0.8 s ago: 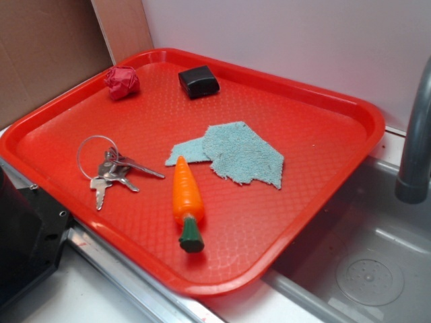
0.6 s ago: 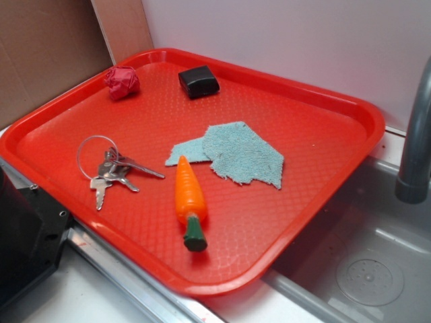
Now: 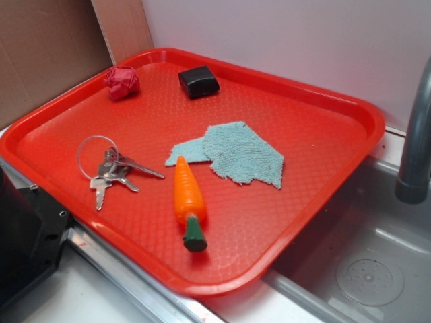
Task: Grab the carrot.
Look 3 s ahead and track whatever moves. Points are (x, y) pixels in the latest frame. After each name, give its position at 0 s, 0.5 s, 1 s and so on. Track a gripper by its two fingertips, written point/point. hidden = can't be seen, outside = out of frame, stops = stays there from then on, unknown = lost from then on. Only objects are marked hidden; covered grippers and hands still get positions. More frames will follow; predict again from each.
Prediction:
orange toy carrot: (190, 205) (192, 204) (191, 204) (190, 204) (163, 167) (129, 120) (95, 73)
robot's right gripper: outside (64, 65)/(133, 48) (121, 140)/(187, 127) (154, 200)/(217, 192) (173, 223)/(218, 219) (146, 200)/(191, 198) (98, 88)/(139, 91)

